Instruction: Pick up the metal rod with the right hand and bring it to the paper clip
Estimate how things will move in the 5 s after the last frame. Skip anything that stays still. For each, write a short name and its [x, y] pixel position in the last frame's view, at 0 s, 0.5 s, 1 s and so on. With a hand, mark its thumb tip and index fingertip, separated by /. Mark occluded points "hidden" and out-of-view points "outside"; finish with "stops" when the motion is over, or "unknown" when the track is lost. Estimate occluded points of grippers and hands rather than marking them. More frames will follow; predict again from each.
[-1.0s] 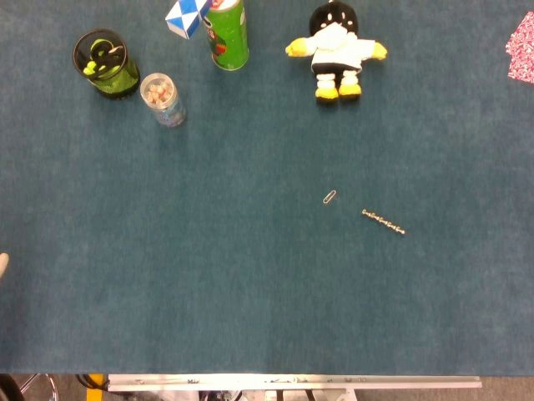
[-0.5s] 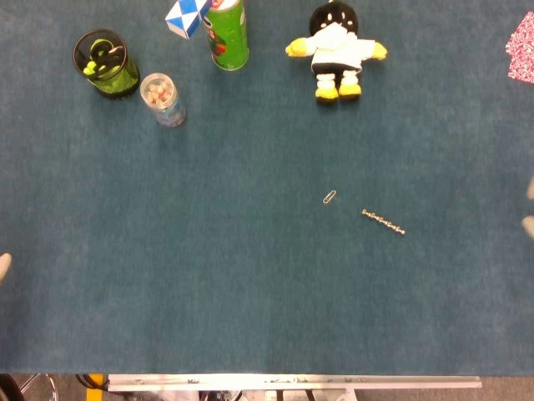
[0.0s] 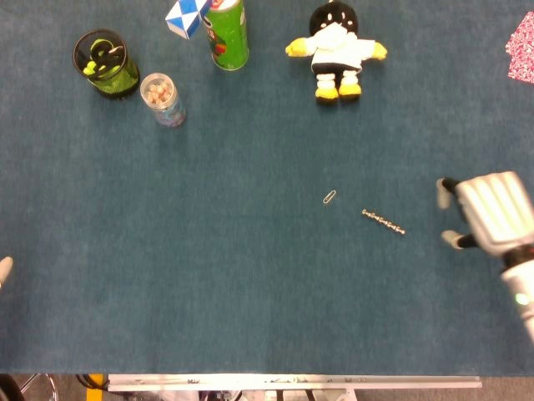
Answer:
beaded metal rod: [384, 221] [384, 221] [384, 221] [385, 219] [387, 216] [388, 216] [388, 216] [388, 216] [388, 215] [385, 211] [378, 206]
right robot hand: [445, 235]/[443, 206] [404, 233]/[400, 206] [398, 237]/[393, 211] [399, 232]/[394, 207] [404, 222]/[402, 199] [404, 217]/[402, 203] [406, 219]/[404, 208] [406, 221]/[403, 209] [404, 221]/[401, 211] [403, 218]/[400, 209] [396, 213]/[393, 204]

